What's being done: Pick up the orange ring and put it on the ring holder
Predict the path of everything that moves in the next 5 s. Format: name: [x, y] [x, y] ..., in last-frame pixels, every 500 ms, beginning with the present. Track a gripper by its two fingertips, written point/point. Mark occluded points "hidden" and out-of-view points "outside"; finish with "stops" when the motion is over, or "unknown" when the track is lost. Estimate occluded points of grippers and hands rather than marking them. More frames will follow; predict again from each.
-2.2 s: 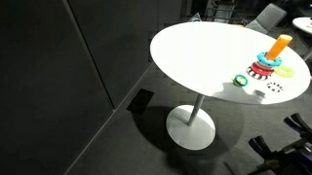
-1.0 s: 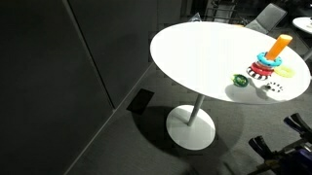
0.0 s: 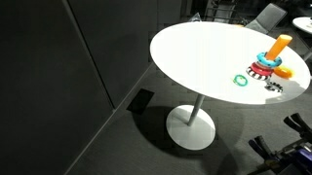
gripper: outside outside/[309, 59] outside/[304, 63] outside/[303, 63] outside/[304, 63] outside/[298, 62] outside/[291, 62] [306, 63]/[285, 63] [301, 68]/[281, 68] [299, 70]/[279, 71] [298, 72]/[278, 72]

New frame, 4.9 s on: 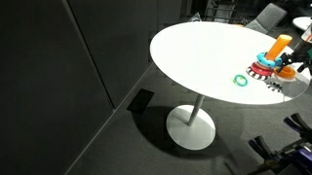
orange ring: [285, 72] [285, 72] [286, 72] [285, 72] [287, 71] [294, 68] stops
gripper: [298, 72]/[278, 72] [298, 73]/[277, 73] [297, 74]/[277, 73] [295, 73]/[279, 72] [297, 72]/[281, 71] [302, 64]/[286, 64] [305, 56]/[289, 56] [310, 57]/[288, 57] [307, 62]/[286, 63] [305, 65]/[285, 66] [303, 67]/[285, 68]

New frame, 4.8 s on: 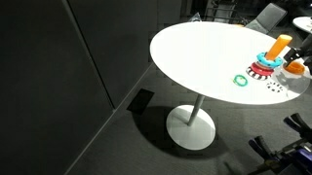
orange ring: [294, 68] [294, 68] [299, 69] [300, 62] [301, 54] [302, 45] [306, 28] [305, 20] [301, 22] [298, 27] [293, 33]
gripper: [304, 66]/[285, 67] [300, 68]/[286, 69] [295, 68]/[290, 68] [294, 68]/[292, 68] [294, 60]/[292, 61] [299, 44]/[296, 44] [306, 26]/[303, 26] [305, 19]/[302, 19] [299, 21]/[296, 22] [294, 26]/[291, 27] [289, 32]/[286, 33]

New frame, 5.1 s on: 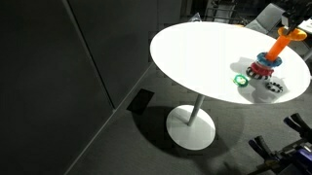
orange ring: [292, 34] [289, 36] [286, 39] stops
gripper: [288, 33]/[286, 34] [285, 36]/[283, 37] [291, 34]/[278, 39] [298, 30]/[276, 38] [295, 29]/[273, 36] [291, 29]/[270, 34] [289, 32]/[268, 35] [287, 36]/[267, 38] [286, 35]/[267, 38] [285, 35]/[266, 36] [284, 34]/[265, 35]

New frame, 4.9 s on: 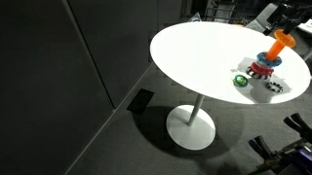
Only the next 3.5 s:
orange ring: [285, 38] [285, 38] [284, 39] [277, 46] [272, 53] stops
gripper: [284, 34]/[265, 35] [281, 35]/[262, 36] [278, 37]/[260, 39] [281, 35]/[262, 36] [282, 32]/[264, 33] [291, 28]/[272, 30] [309, 25]/[291, 28] outside

